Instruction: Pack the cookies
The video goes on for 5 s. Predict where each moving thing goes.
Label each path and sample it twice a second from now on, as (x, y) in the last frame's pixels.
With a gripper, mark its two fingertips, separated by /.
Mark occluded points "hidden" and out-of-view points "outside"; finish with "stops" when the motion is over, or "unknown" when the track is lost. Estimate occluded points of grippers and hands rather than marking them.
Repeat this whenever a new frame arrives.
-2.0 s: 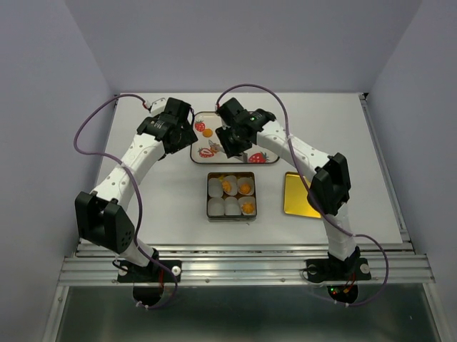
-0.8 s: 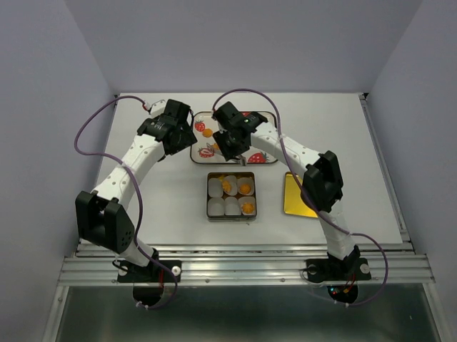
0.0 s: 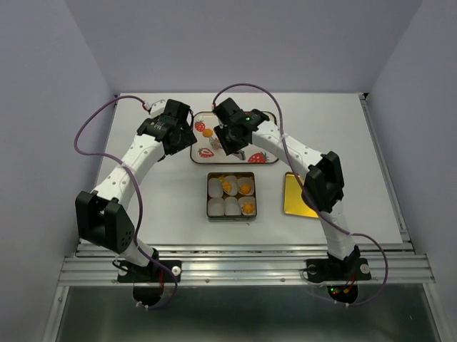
metal tongs: (228, 148) (242, 151) (254, 177) (255, 196) (257, 202) (254, 202) (254, 202) (254, 202) (255, 204) stops
round orange cookie: (216, 144) (223, 143) (230, 171) (229, 194) (230, 202) (228, 202) (230, 201) (230, 201) (231, 204) (231, 207) (233, 209)
robot's right gripper: (229, 151)/(236, 147) (244, 154)/(252, 150) (257, 185)/(263, 179) (258, 204)/(264, 198) (259, 207)/(265, 201) (256, 207)/(262, 200) (257, 208)/(263, 201) (257, 209)/(263, 201) (256, 209)/(262, 201) (258, 210)/(264, 203) (259, 213)/(266, 205)

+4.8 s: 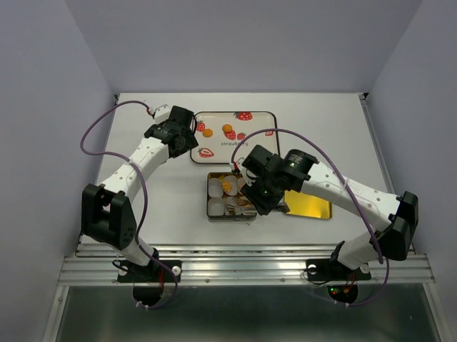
metal tongs: (257, 207) (253, 203) (244, 183) (238, 147) (248, 130) (241, 132) (238, 134) (238, 136) (239, 138) (243, 138) (235, 152)
round orange cookie: (227, 128) (227, 128) (227, 128) (227, 128) (227, 128) (227, 128) (227, 128) (227, 128) (227, 128) (228, 127) (214, 143)
robot's right gripper: (260, 213)/(266, 206) (256, 213)/(264, 203) (245, 190)/(254, 182) (242, 147)/(251, 143) (246, 133)/(255, 130) (239, 136)/(249, 133) (238, 138)/(249, 135) (239, 140)/(249, 136) (240, 142)/(248, 139) (245, 139)/(252, 136) (236, 158)/(242, 154)

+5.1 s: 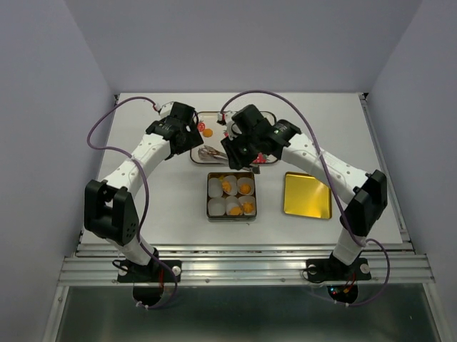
metal tongs: (229, 160) (234, 183) (236, 187) (237, 186) (235, 185) (234, 185) (232, 163) (237, 130) (227, 128) (225, 135) (221, 140)
round orange cookie: (206, 152) (211, 181) (212, 182) (213, 182) (212, 184) (213, 192) stops
robot's right gripper: (232, 165)/(238, 160) (236, 188)/(242, 183) (239, 192)/(245, 186) (239, 192)/(246, 186) (236, 192)/(244, 185) (235, 192)/(243, 185) (231, 162)/(239, 157) (237, 138)/(246, 135) (226, 135)/(236, 131) (223, 139)/(233, 135) (221, 145)/(231, 140)

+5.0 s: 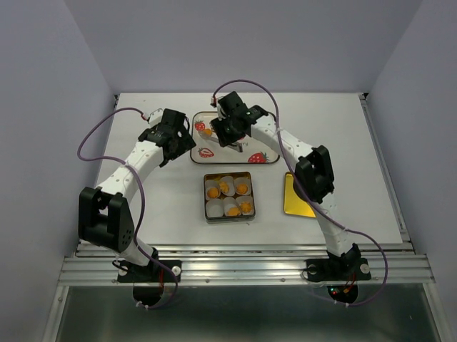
metal tongs: (221, 140) (223, 141) (228, 138) (236, 154) (237, 194) (243, 201) (242, 203) (241, 203) (242, 204) (241, 201) (241, 185)
round orange cookie: (207, 133) (209, 130) (212, 128) (210, 147) (207, 194) (213, 202) (212, 204) stops
robot's left gripper: (167, 159)/(188, 147) (166, 159)/(186, 147) (166, 156)/(187, 144) (168, 152)/(188, 140) (167, 149)/(187, 138) (166, 149)/(187, 137) (166, 150)/(187, 138) (166, 152)/(187, 140) stops
robot's right gripper: (222, 145)/(231, 140) (225, 144)/(231, 141) (230, 141)/(236, 138) (238, 160)/(244, 156) (240, 198)/(244, 192) (245, 207)/(249, 201) (245, 208)/(249, 201) (244, 207)/(248, 201) (244, 208)/(249, 201) (243, 206)/(248, 198) (243, 190)/(247, 186)

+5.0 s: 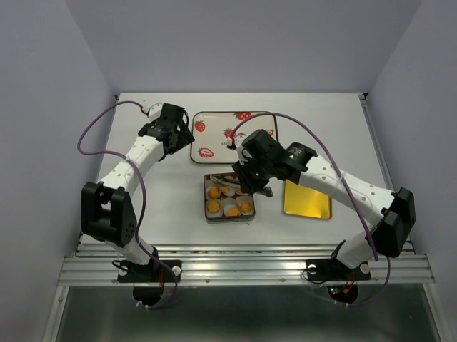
metal tongs: (241, 185) (271, 166) (300, 148) (317, 136) stops
snowman tin lid with gold interior: (308, 195) (308, 195) (308, 195) (308, 195) (308, 195) (308, 195) (308, 195) (308, 195) (303, 191) (281, 175) (252, 167)
robot's right gripper: (243, 190)/(247, 186) (281, 141)/(288, 141) (314, 134)/(321, 135) (313, 141)/(328, 142) (305, 134)/(326, 138) (284, 172)/(301, 171) (283, 181)/(296, 180) (282, 188)/(291, 188) (286, 189)/(286, 189) (265, 162)/(265, 162) (236, 146)/(236, 146)

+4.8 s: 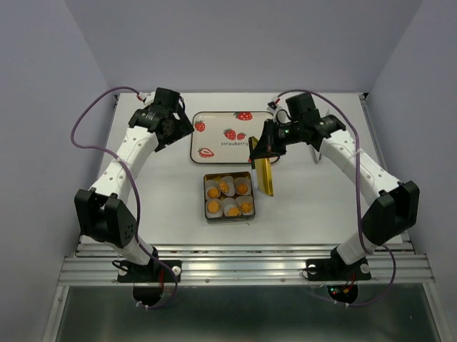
round orange cookie: (233, 212) (233, 212) hidden hidden (221, 219) (228, 212) stops
round orange cookie: (213, 193) (213, 193) (213, 193) (213, 193) (216, 191) (221, 185) stops
snowman tin lid with gold interior: (261, 167) (238, 166) (232, 174) (235, 186) (235, 194) (241, 187) (244, 188) (246, 189) (252, 185) (270, 182) (280, 181)
robot's left gripper: (165, 145)/(187, 133) (166, 144)/(188, 133) (165, 145)/(188, 134) (165, 147)/(188, 136) (166, 145)/(188, 134) (167, 144)/(189, 133) (168, 143)/(190, 132) (169, 145)/(192, 135) (172, 154)/(194, 144) (177, 164)/(198, 154) (191, 170)/(213, 163)
robot's right gripper: (249, 157)/(249, 157) (231, 146)/(231, 146) (238, 161)/(238, 161) (236, 169)/(236, 169) (240, 177)/(240, 177) (245, 169)/(244, 171) (256, 172)/(256, 176) (261, 179)/(265, 182) (263, 190)/(267, 192) (261, 177)/(268, 180) (278, 162)/(295, 172)

